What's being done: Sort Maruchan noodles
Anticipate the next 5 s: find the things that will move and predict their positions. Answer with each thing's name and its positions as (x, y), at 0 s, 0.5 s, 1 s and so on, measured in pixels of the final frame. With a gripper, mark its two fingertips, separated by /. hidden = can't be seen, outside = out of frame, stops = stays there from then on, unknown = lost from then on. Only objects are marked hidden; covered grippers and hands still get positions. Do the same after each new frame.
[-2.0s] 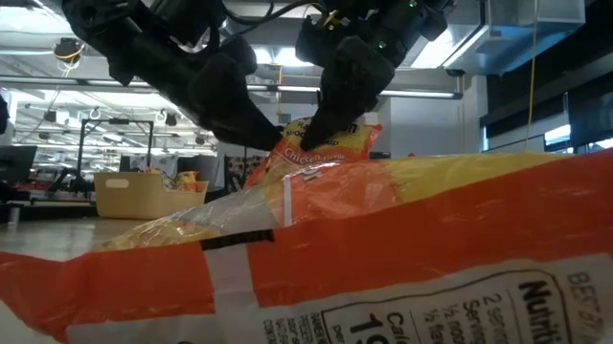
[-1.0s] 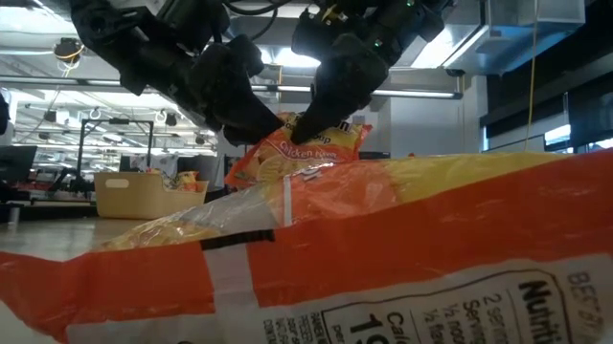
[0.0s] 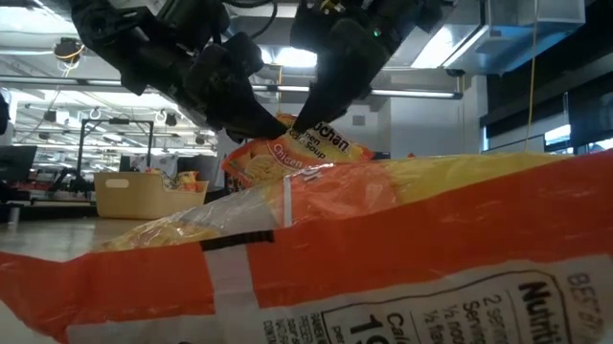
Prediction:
orange Maruchan ramen packet: (295, 160) (304, 143) (313, 125) (317, 109) (305, 97) (301, 121) (280, 123) (275, 123) (258, 119) (199, 122) (169, 151)
robot's left gripper: (289, 137)/(289, 137) (285, 137)/(285, 137) (294, 116)/(294, 116) (307, 77)/(307, 77) (309, 67)/(309, 66) (265, 79)/(262, 65) (286, 94)/(280, 78) (289, 125)/(284, 115) (280, 118)/(279, 116) (208, 108)/(208, 108) (173, 152)/(173, 153)
robot's right gripper: (295, 131)/(294, 138) (363, 126)/(359, 136) (386, 149)/(385, 166) (345, 119)/(345, 140) (308, 103)/(311, 114) (315, 141)/(316, 143) (284, 132)/(285, 134) (286, 136)/(286, 137) (290, 126)/(291, 133) (318, 124)/(317, 132) (307, 140)/(305, 149)

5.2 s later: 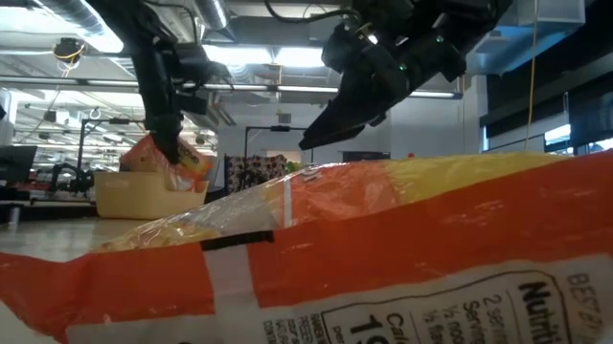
orange Maruchan ramen packet: (168, 167) (184, 182) (177, 186) (167, 187) (162, 189) (161, 189) (161, 189) hidden (161, 189) hidden hidden
orange Maruchan ramen packet: (345, 264) (345, 264) (345, 264) (345, 264) (345, 264) (345, 264) (345, 263) (279, 247) (267, 225) (263, 225) (282, 227)
yellow plastic bin: (149, 196) (166, 196) stops
robot's left gripper: (176, 163)/(176, 164) (191, 176)/(191, 177) (186, 189)/(186, 189) (175, 177)/(177, 180) (213, 126)/(213, 121) (211, 102)/(199, 84) (192, 105)/(155, 61) (190, 247)/(159, 233) (196, 160)/(184, 152) (206, 226)/(199, 234) (180, 208)/(155, 194)
robot's right gripper: (305, 138)/(302, 147) (306, 136)/(300, 147) (304, 128)/(296, 140) (303, 127)/(296, 140) (306, 124)/(301, 143) (402, 111)/(380, 154) outside/(598, 159) (369, 226)/(373, 250) (363, 198)/(370, 204) (361, 228)/(361, 217) (373, 173)/(378, 159)

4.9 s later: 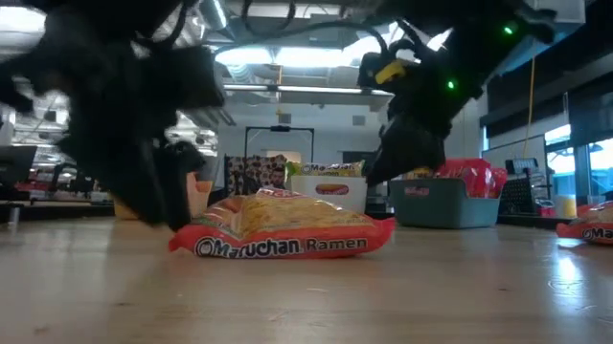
orange Maruchan ramen packet: (282, 227) (282, 227) (279, 227) (282, 227) (280, 223) (282, 212) (249, 164) (205, 127) (180, 146) (165, 171) (162, 176)
robot's left gripper: (189, 233)/(167, 226) (246, 149)/(242, 139) (277, 191)/(274, 180) (269, 237)/(268, 219) (274, 238)/(274, 226) (280, 204)/(280, 203) (254, 130)/(254, 130) (209, 100)/(209, 100) (175, 119)/(175, 119) (169, 160)/(169, 161) (162, 166)/(160, 168)
robot's right gripper: (367, 183)/(373, 167) (372, 170)/(365, 186) (348, 200)/(348, 208) (357, 230)/(355, 228) (353, 253)/(353, 246) (377, 211)/(371, 205) (362, 209)/(362, 194) (350, 216)/(353, 208) (345, 213)/(345, 208) (346, 215)/(345, 209) (350, 217)/(348, 213)

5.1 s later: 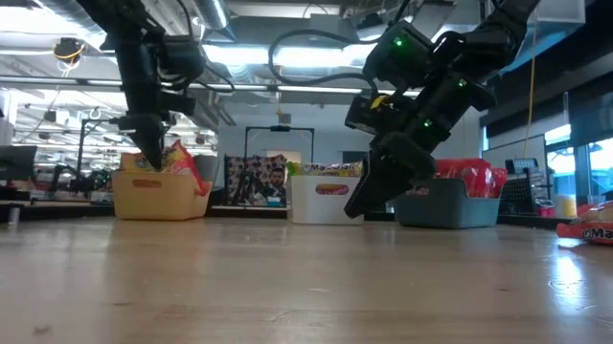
orange Maruchan ramen packet: (162, 176) (160, 177) (160, 177) (159, 177) (151, 170) (145, 181) (151, 183) stops
robot's left gripper: (161, 166)/(158, 169) (158, 150)/(158, 150) (160, 152)/(159, 154) (160, 170)/(160, 171) (150, 155)/(150, 155) (144, 175)/(144, 175) (157, 170)/(154, 173) (211, 117)/(212, 116) (255, 118)/(252, 111) (238, 130)/(230, 122) (254, 117)/(248, 109)
robot's right gripper: (348, 216)/(348, 212) (345, 213)/(345, 210) (346, 213)/(345, 211) (345, 212)/(343, 209) (340, 207)/(338, 206) (338, 205)/(337, 204) (337, 204)/(336, 203) (380, 143)/(379, 151) outside outside (602, 185)/(602, 185)

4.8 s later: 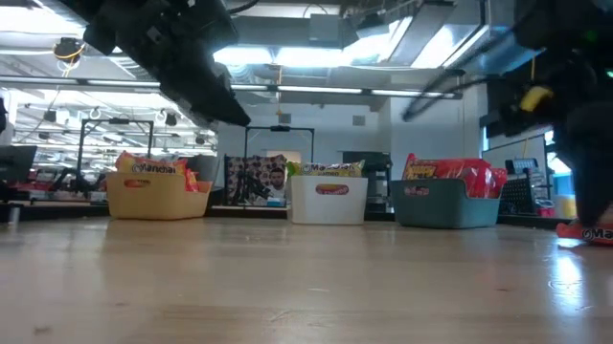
orange Maruchan ramen packet: (594, 226) (582, 225) (519, 225) (421, 226) (391, 226) (391, 226) (387, 225) (381, 222) (363, 197) (271, 125) (210, 128)
robot's left gripper: (248, 122)/(241, 114) (256, 116)/(251, 109) (257, 115)/(252, 107) (259, 113)/(254, 104) (290, 135)/(290, 112) (342, 189)/(353, 160) (350, 233)/(364, 202) (353, 225)/(362, 200) (359, 184)/(359, 183) (267, 100)/(267, 100) (185, 94)/(185, 94)
robot's right gripper: (594, 226)/(594, 225) outside (523, 232)/(523, 232) (350, 201)/(350, 201) (430, 149)/(430, 149) (456, 184)/(456, 184) (456, 238)/(456, 238) (447, 235)/(447, 235) (445, 204)/(445, 204) (390, 137)/(390, 137) (360, 181)/(360, 181)

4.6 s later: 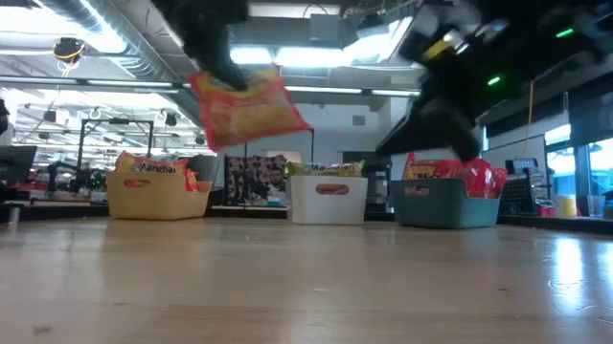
orange Maruchan ramen packet: (249, 108) (200, 132) (160, 159) (158, 177) stops
robot's left gripper: (248, 91)/(248, 91) (182, 102)/(182, 103) (164, 151)/(164, 152) (158, 179)/(157, 180) (154, 168)/(151, 170) (181, 124)/(184, 124) (238, 82)/(238, 81) (223, 77)/(223, 77) (200, 70)/(200, 70) (190, 77)/(190, 77) (190, 80)/(190, 80)
robot's right gripper: (378, 152)/(378, 152) (360, 182)/(360, 182) (361, 182)/(361, 182) (362, 184)/(362, 184) (361, 184)/(361, 184) (357, 162)/(357, 162) (396, 108)/(396, 108) (429, 81)/(429, 81) (447, 63)/(447, 63) (450, 62)/(450, 62) (455, 80)/(455, 80)

